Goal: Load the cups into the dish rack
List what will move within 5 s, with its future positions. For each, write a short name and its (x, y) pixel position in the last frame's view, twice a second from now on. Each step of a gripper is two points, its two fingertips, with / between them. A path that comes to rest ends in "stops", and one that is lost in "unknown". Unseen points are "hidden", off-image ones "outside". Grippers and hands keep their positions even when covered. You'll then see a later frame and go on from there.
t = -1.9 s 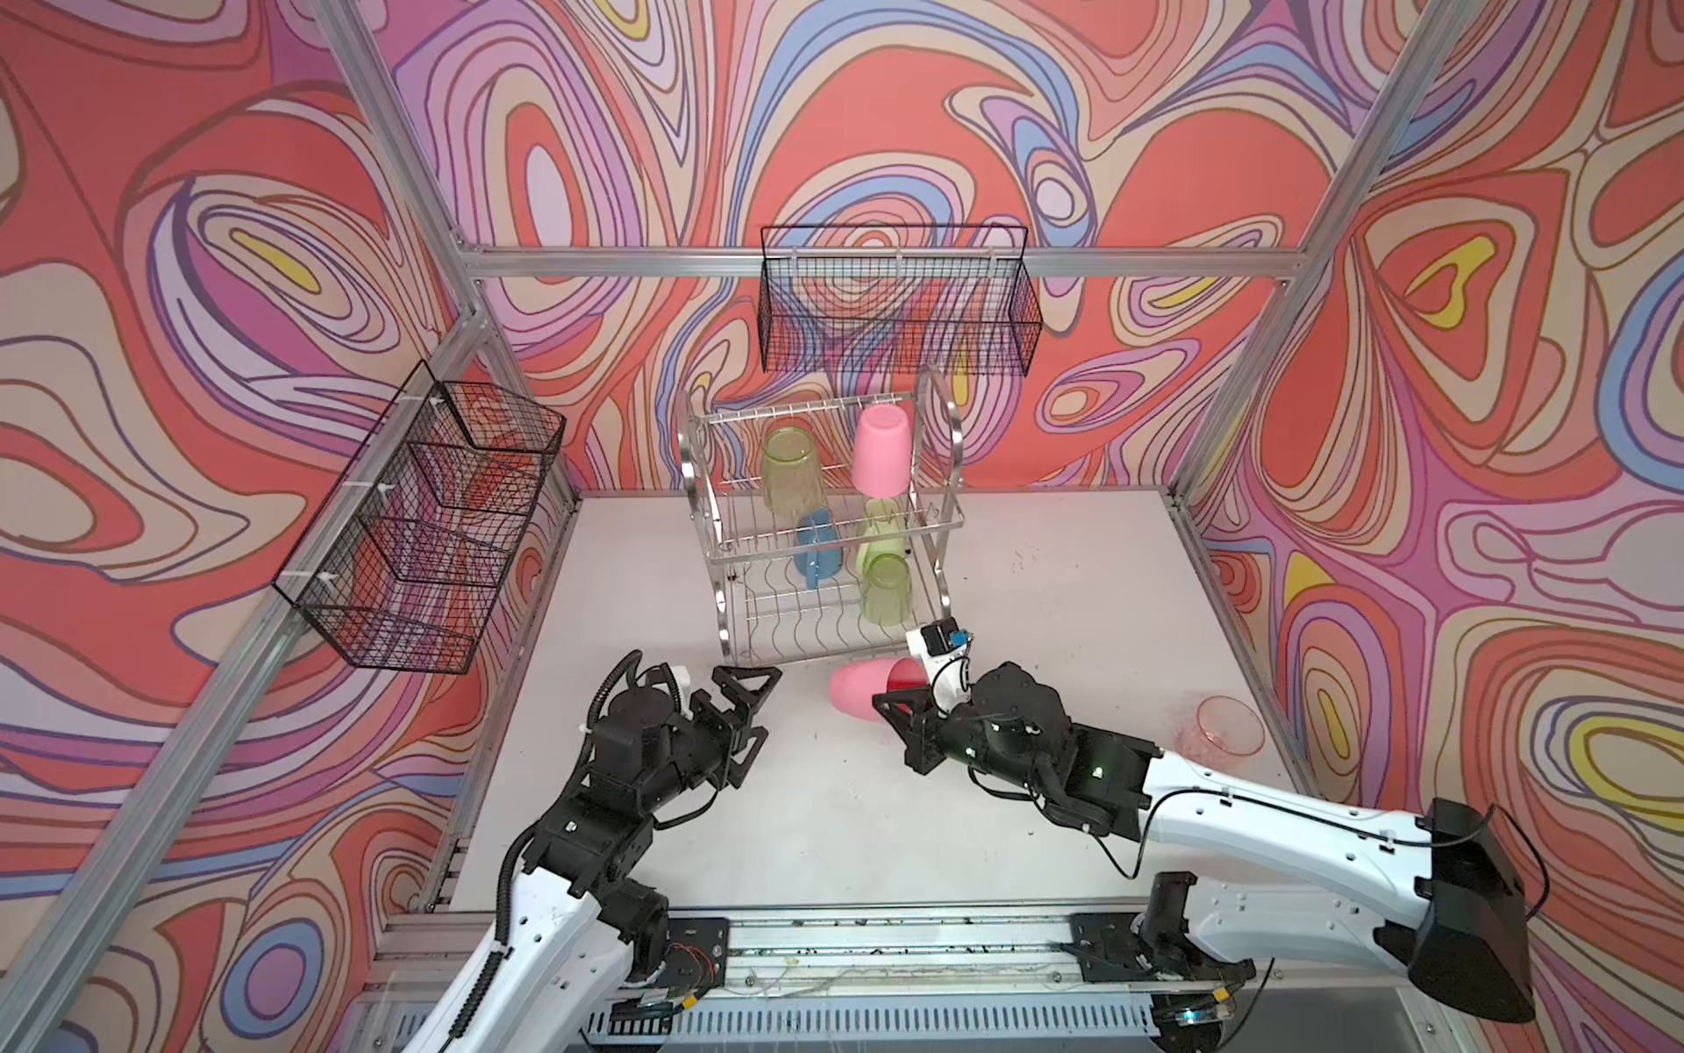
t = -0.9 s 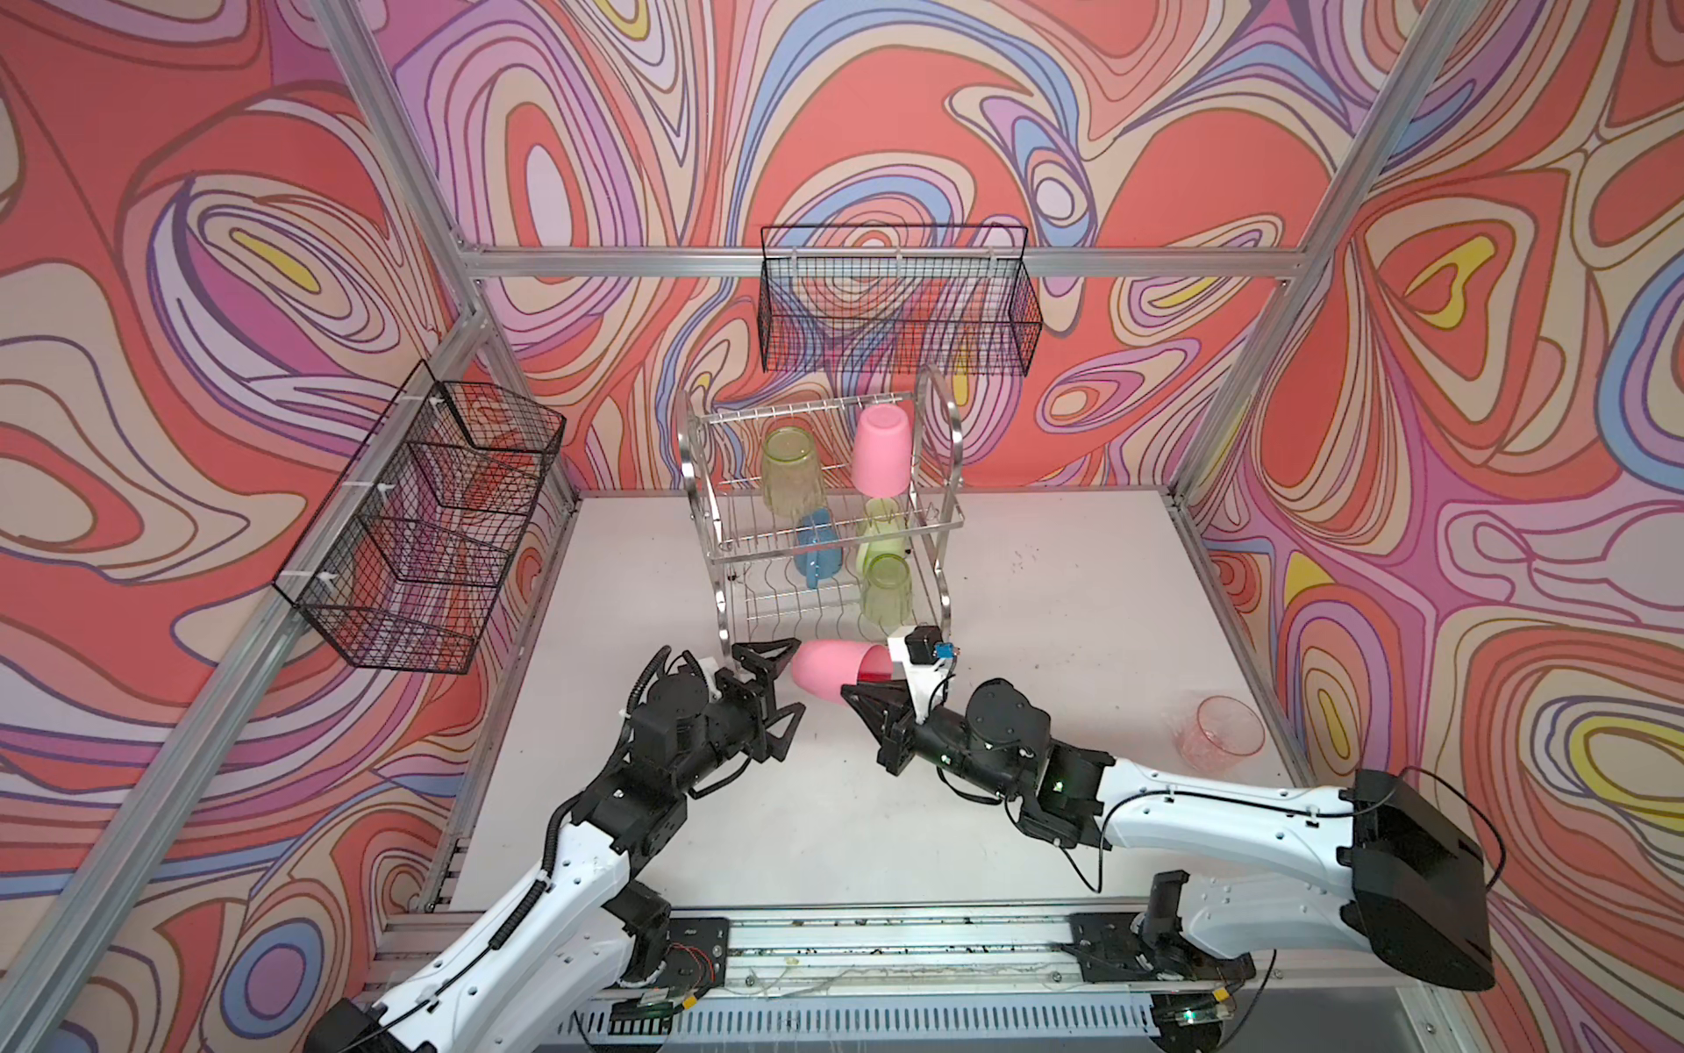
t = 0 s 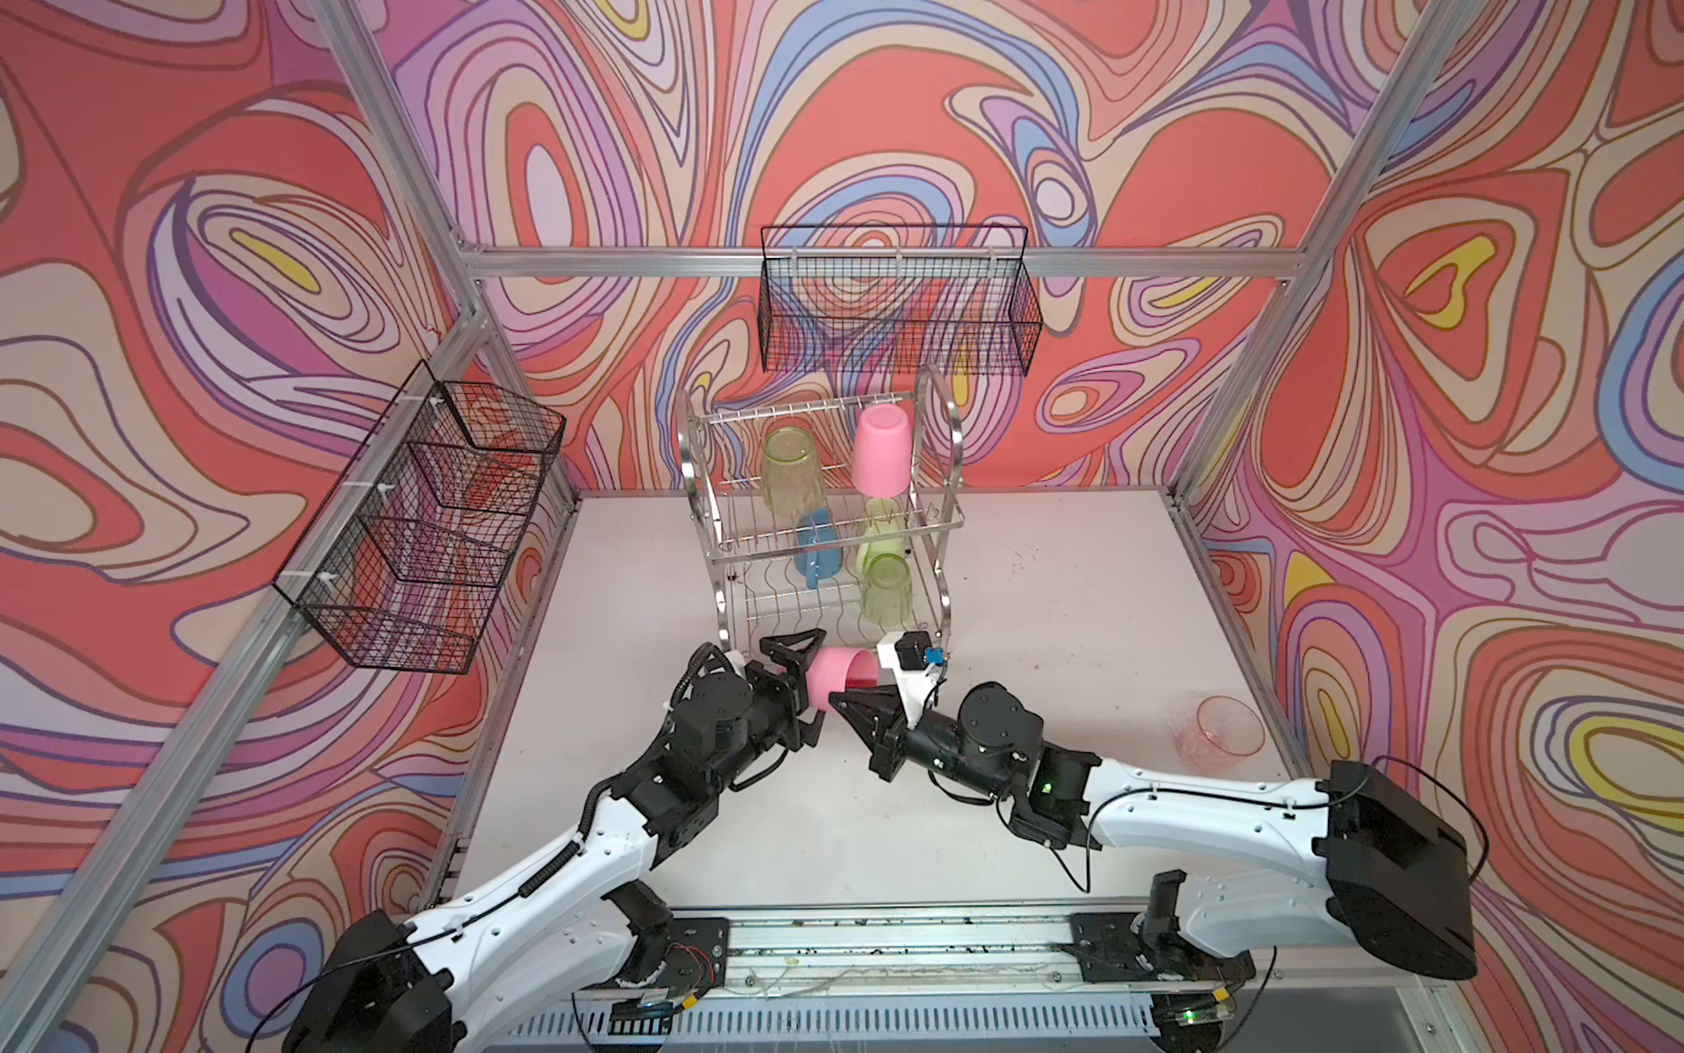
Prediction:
small opaque pink cup: (839, 674) (839, 674) (839, 674) (821, 661) (825, 665) (825, 656) (824, 640) (832, 637) (837, 634) (839, 623) (838, 614)
robot's left gripper: (828, 689)/(823, 633) (831, 681)/(826, 629) (833, 678)/(829, 635) (818, 654)/(821, 616) (807, 650)/(830, 623) (818, 640)/(858, 639) (811, 618)/(857, 629) (819, 620)/(864, 633) (821, 612)/(866, 625) (823, 597)/(867, 608) (818, 587)/(861, 596)
robot's right gripper: (831, 697)/(831, 697) (829, 697)/(829, 697) (829, 699)/(829, 699) (827, 709)/(842, 693) (892, 705)/(916, 684) (945, 694)/(973, 676) (962, 693)/(993, 676) (965, 692)/(997, 675) (966, 702)/(998, 685) stops

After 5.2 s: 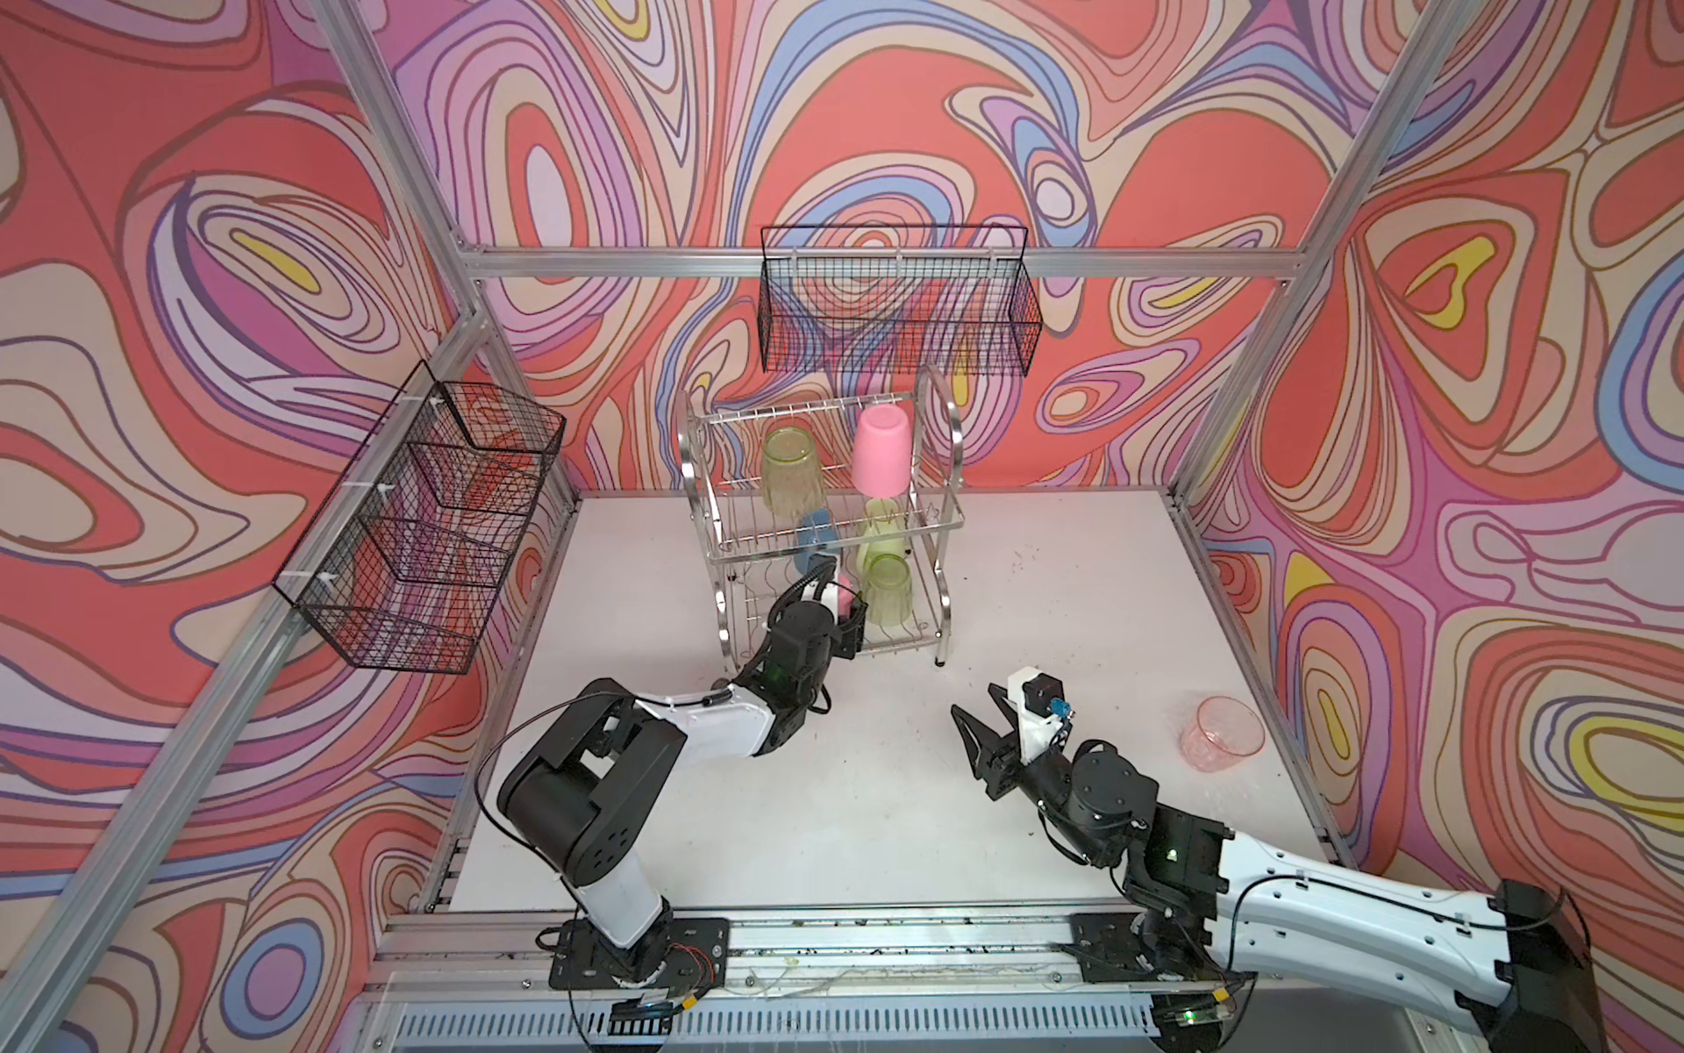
robot's left gripper: (816, 585)/(859, 594) (817, 578)/(860, 585) (816, 578)/(858, 585) (811, 577)/(854, 583) (805, 574)/(859, 583) (798, 569)/(858, 579) (795, 578)/(858, 592) (809, 596)/(873, 619) (841, 627)/(905, 666) (890, 649)/(946, 703) (893, 671)/(941, 737)
robot's right gripper: (954, 708)/(986, 690) (947, 712)/(980, 694) (949, 706)/(981, 690) (946, 703)/(977, 688) (941, 704)/(974, 688) (936, 706)/(970, 688) (928, 697)/(964, 679) (934, 679)/(974, 664) (989, 649)/(1036, 653) (1114, 652)/(1161, 674) (1170, 652)/(1207, 679)

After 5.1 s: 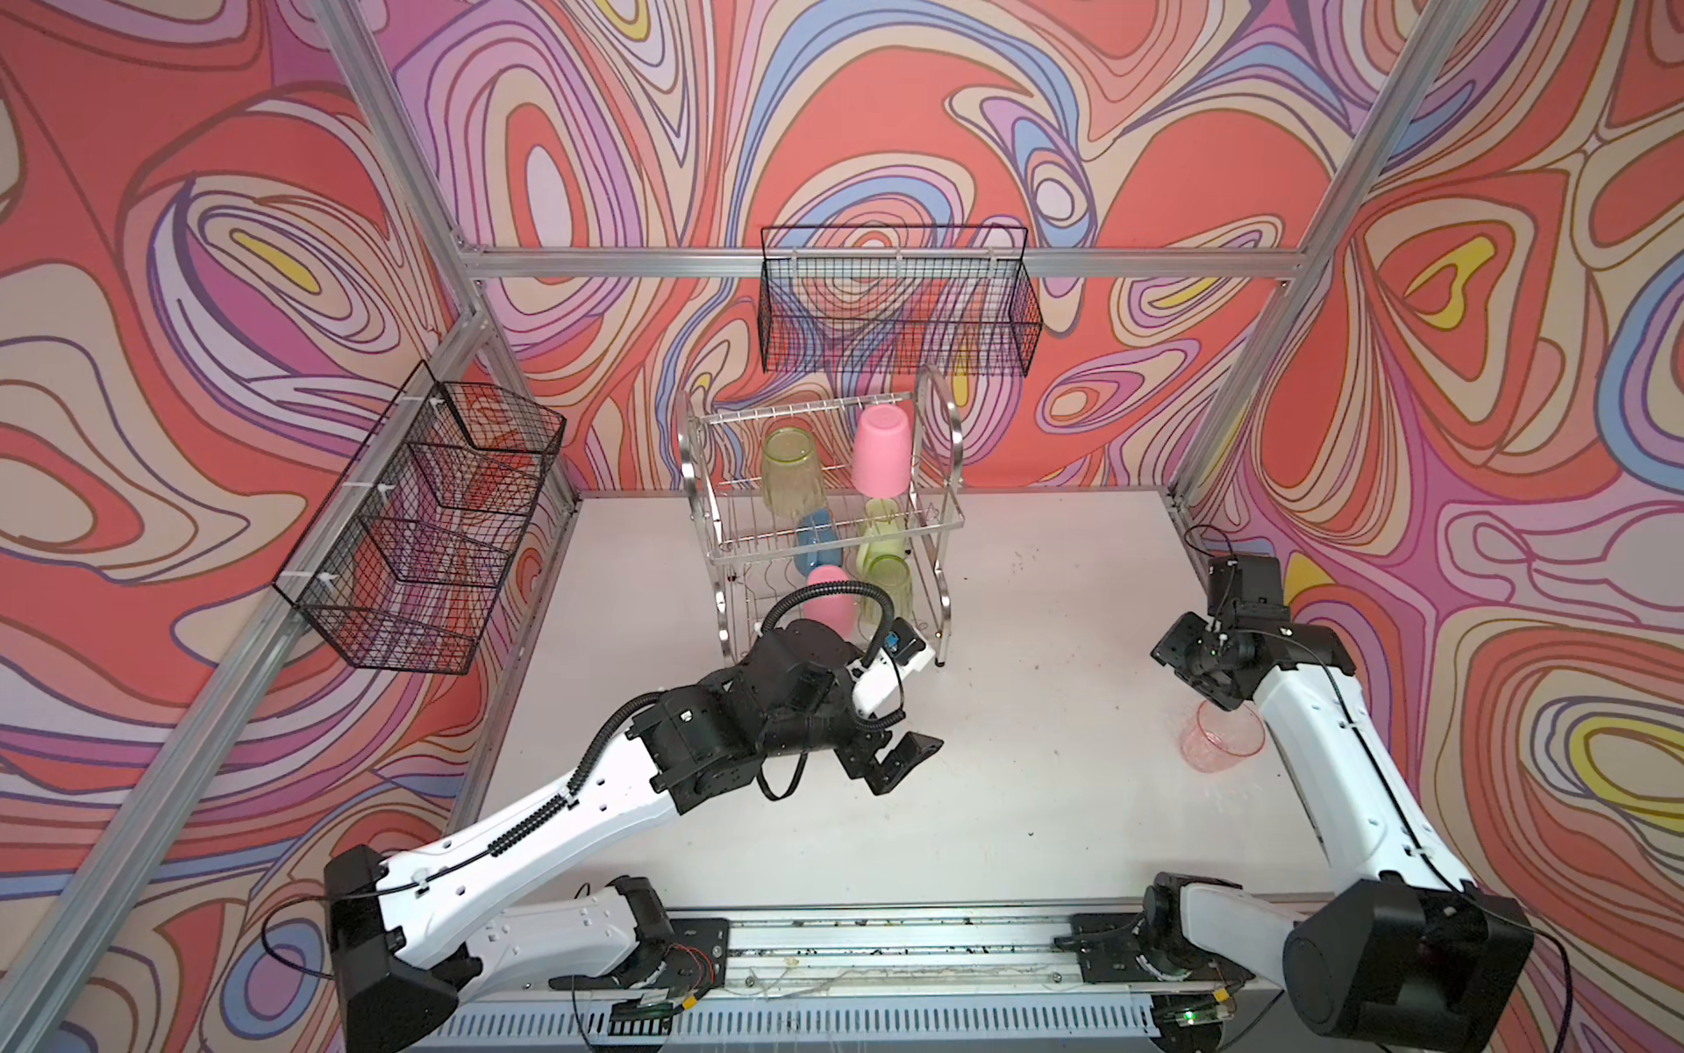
clear pink cup: (1218, 732) (1218, 732) (1218, 732) (1218, 730) (1218, 722) (1197, 701) (1126, 657) (1049, 646) (991, 648) (946, 651) (910, 654)
robot's left gripper: (893, 677)/(939, 744) (893, 678)/(938, 747) (891, 679)/(935, 749) (890, 678)/(934, 748) (887, 675)/(933, 744) (885, 673)/(932, 742) (874, 661)/(923, 724) (862, 649)/(914, 707) (851, 648)/(908, 700) (804, 683)/(868, 689) (783, 717)/(835, 681)
robot's right gripper: (1167, 650)/(1204, 677) (1186, 659)/(1214, 684) (1184, 683)/(1204, 703) (1186, 699)/(1194, 706) (1198, 704)/(1199, 704) (1183, 687)/(1183, 687) (1105, 638)/(1105, 639) (1025, 641)/(1025, 641) (970, 652)/(970, 652) (936, 675)/(936, 675) (911, 666)/(911, 666)

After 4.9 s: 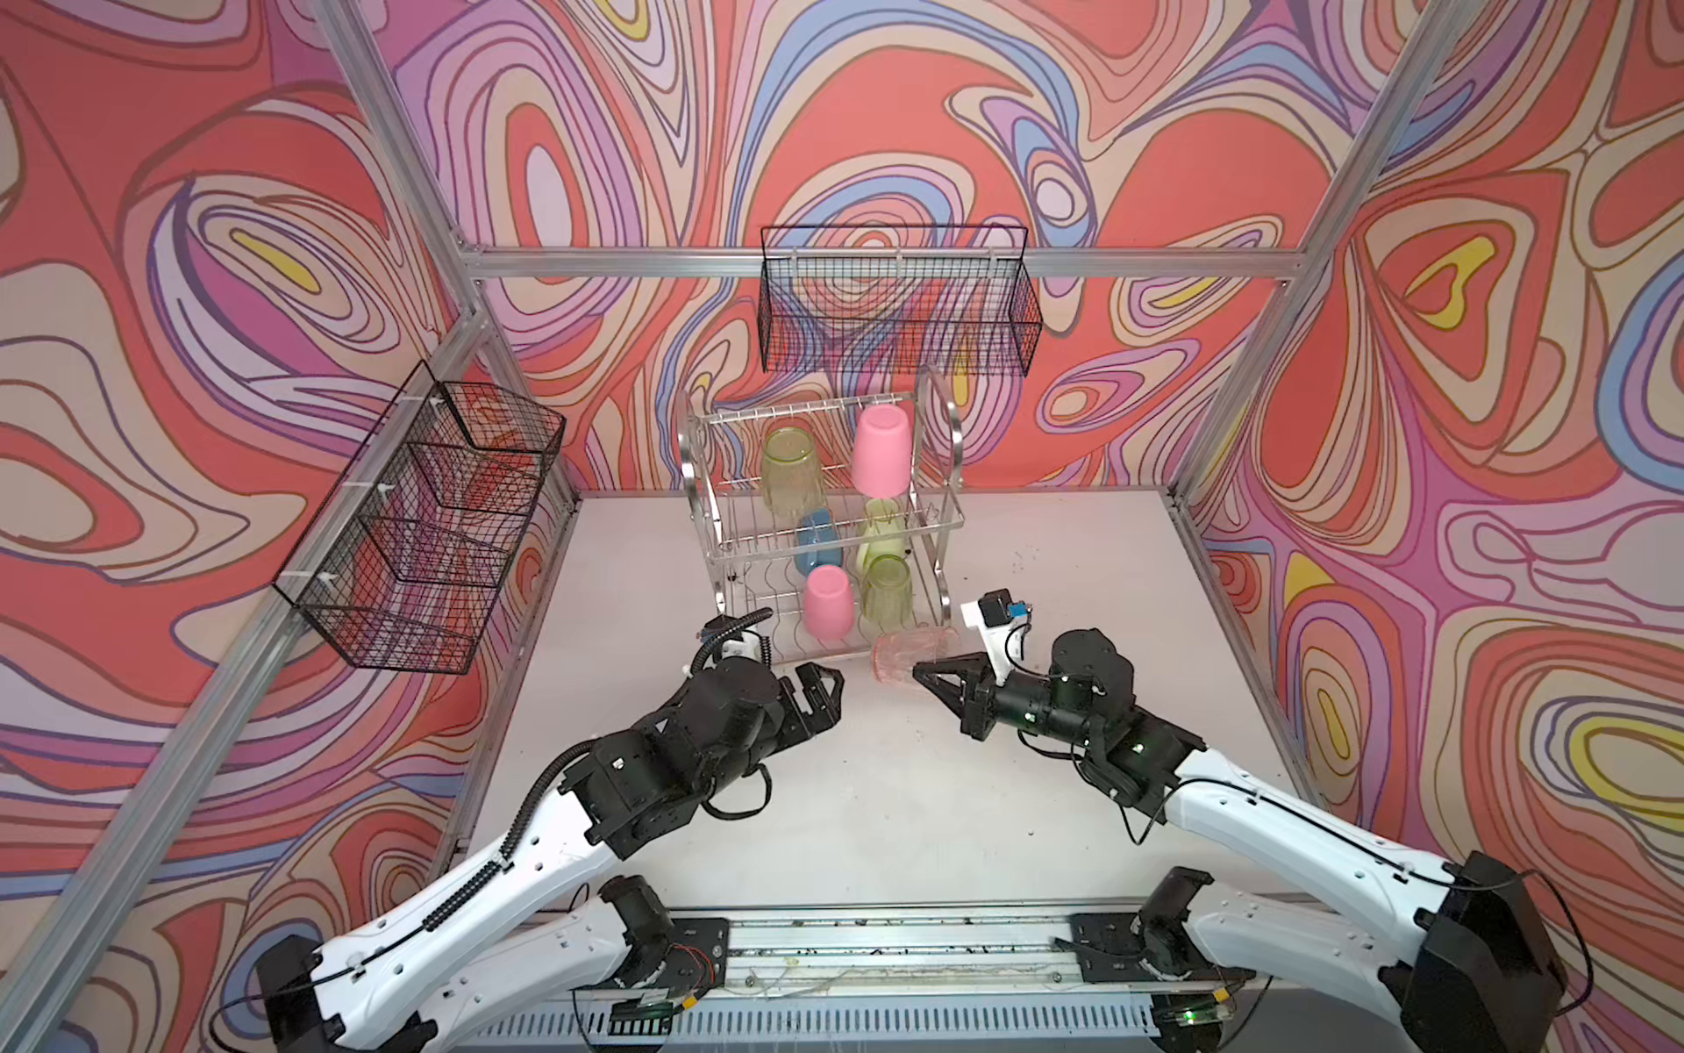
clear pink cup: (913, 653) (900, 657) (887, 661) (874, 667) (862, 675) (852, 678) (842, 680) (832, 682) (811, 687) (789, 674) (788, 667)
robot's left gripper: (781, 704)/(839, 677) (798, 727)/(830, 674) (821, 708)/(834, 650) (844, 698)/(850, 639) (858, 693)/(859, 635) (855, 685)/(853, 633) (850, 682)/(849, 633) (827, 686)/(832, 638) (795, 690)/(812, 646) (765, 661)/(808, 633) (762, 631)/(821, 624)
robot's right gripper: (914, 670)/(914, 670) (904, 676)/(904, 676) (893, 680)/(893, 680) (881, 686)/(881, 686) (866, 695)/(866, 695) (859, 696)/(859, 696) (856, 699)/(857, 695) (853, 711)/(860, 690) (864, 700)/(876, 679) (905, 696)/(923, 678) (925, 695)/(946, 681)

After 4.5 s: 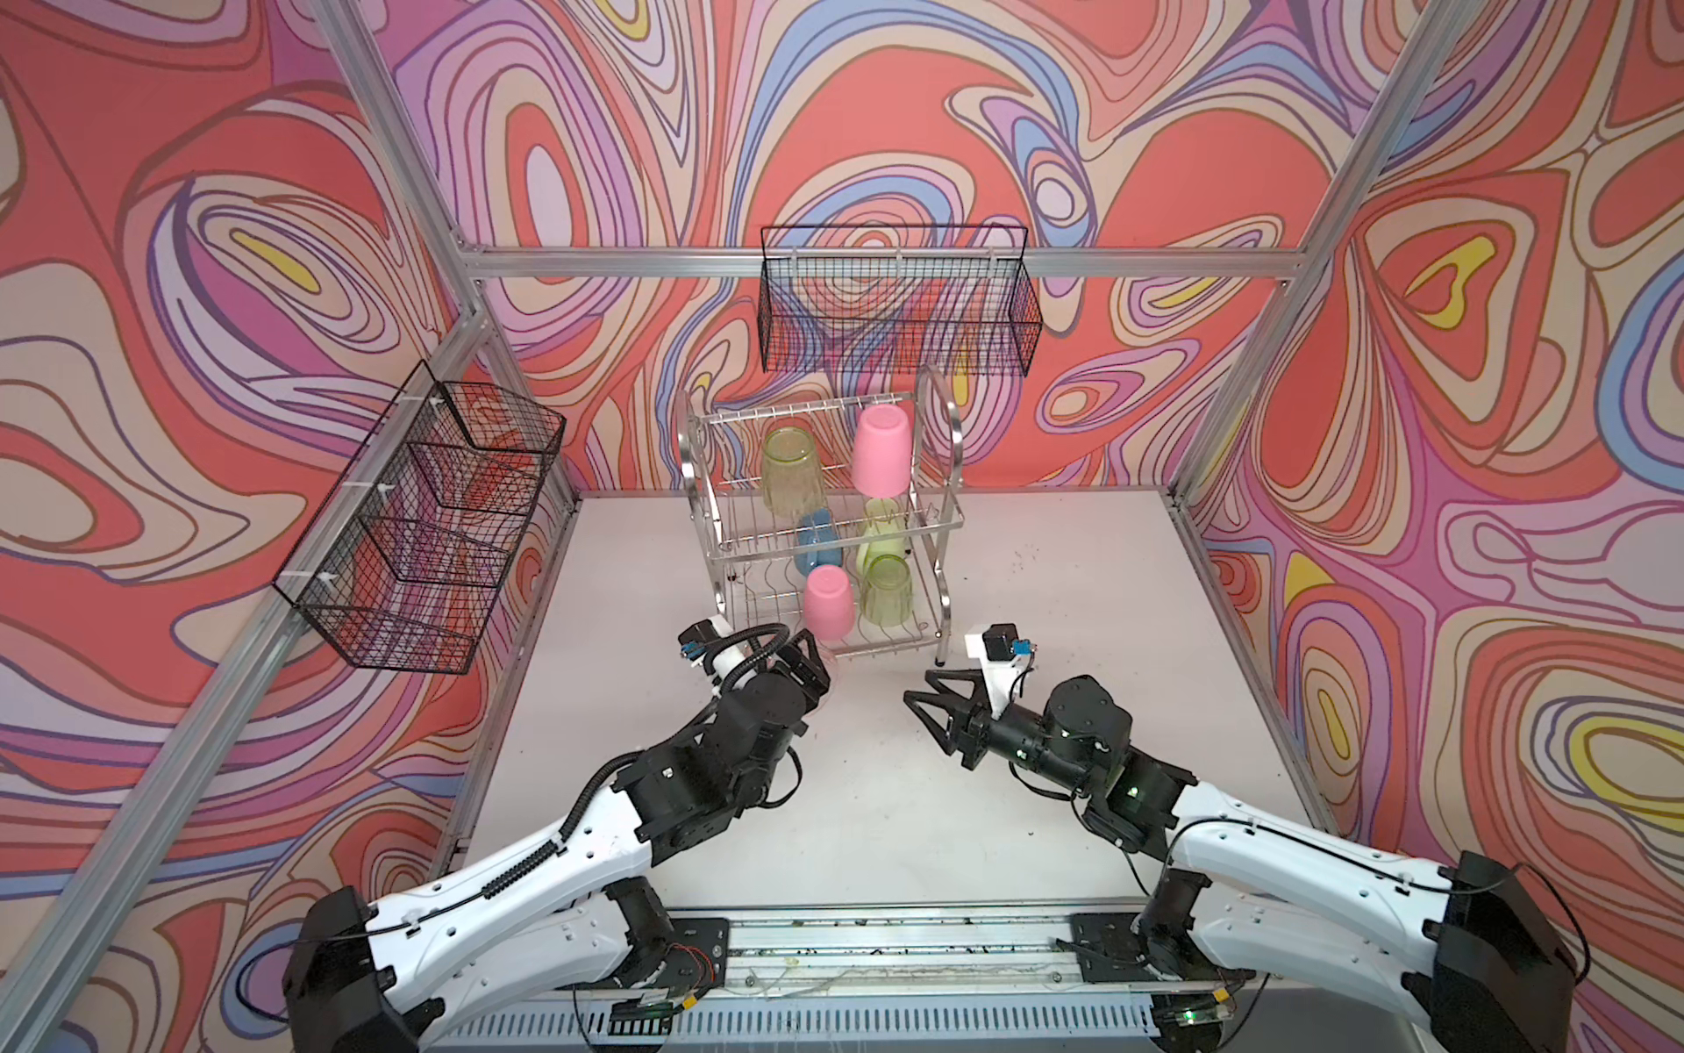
clear pink cup: (789, 674) (788, 667) (787, 661) (788, 654) (790, 648) (792, 640) (779, 627) (774, 616) (768, 605) stops
robot's left gripper: (764, 661)/(808, 633) (762, 631)/(821, 624) (765, 633)/(824, 634) (765, 632)/(821, 632) (765, 630)/(819, 632) (763, 621)/(816, 623) (754, 613)/(806, 613) (749, 601)/(800, 599) (750, 588)/(800, 588) stops
robot's right gripper: (905, 696)/(923, 678) (925, 695)/(946, 681) (937, 694)/(960, 681) (943, 691)/(966, 678) (951, 690)/(976, 677) stops

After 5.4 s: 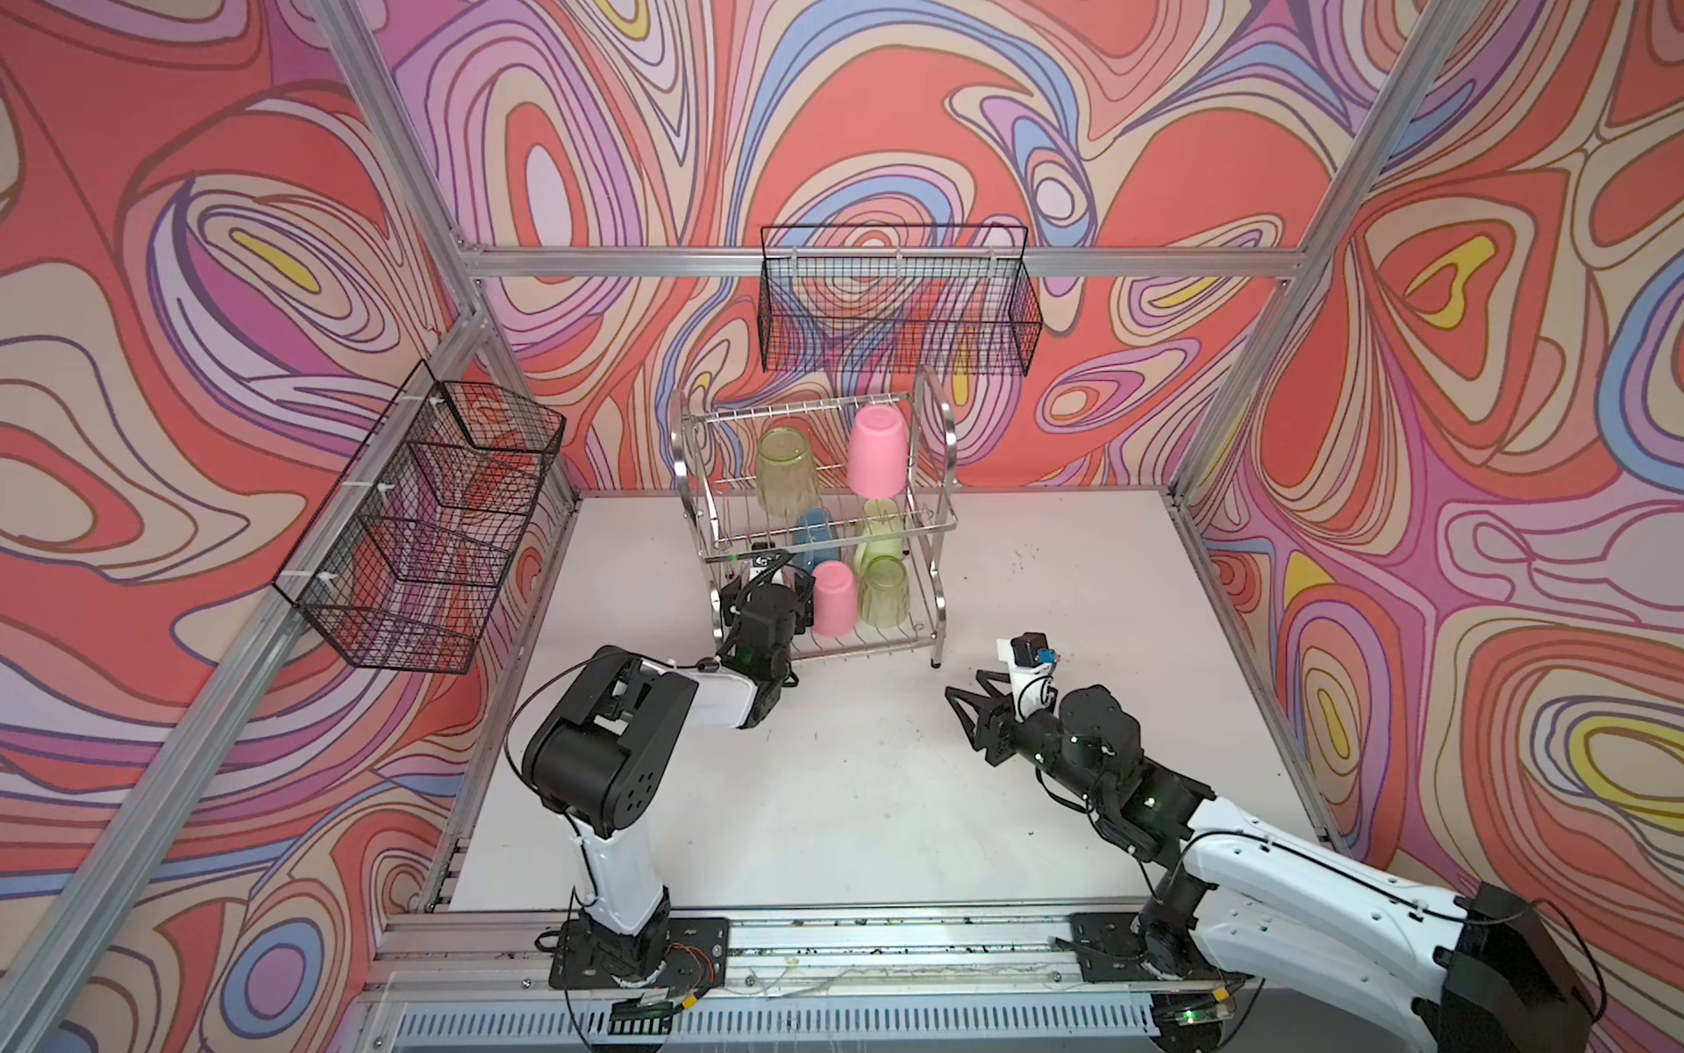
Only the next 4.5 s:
robot's left gripper: (742, 578)/(795, 576) (738, 578)/(794, 575) (733, 580)/(792, 577) (729, 587)/(782, 583) (729, 584)/(783, 580) (728, 598)/(784, 594) (725, 626)/(789, 626) (658, 666)/(729, 652) (569, 674)/(633, 629) (559, 709)/(613, 658)
robot's right gripper: (947, 690)/(974, 677) (943, 691)/(970, 677) (941, 689)/(967, 675) (944, 687)/(970, 672) (948, 684)/(973, 670) (949, 684)/(974, 669) (953, 681)/(980, 667) (1005, 636)/(1045, 633) (1081, 602)/(1125, 619) (1095, 595)/(1141, 621)

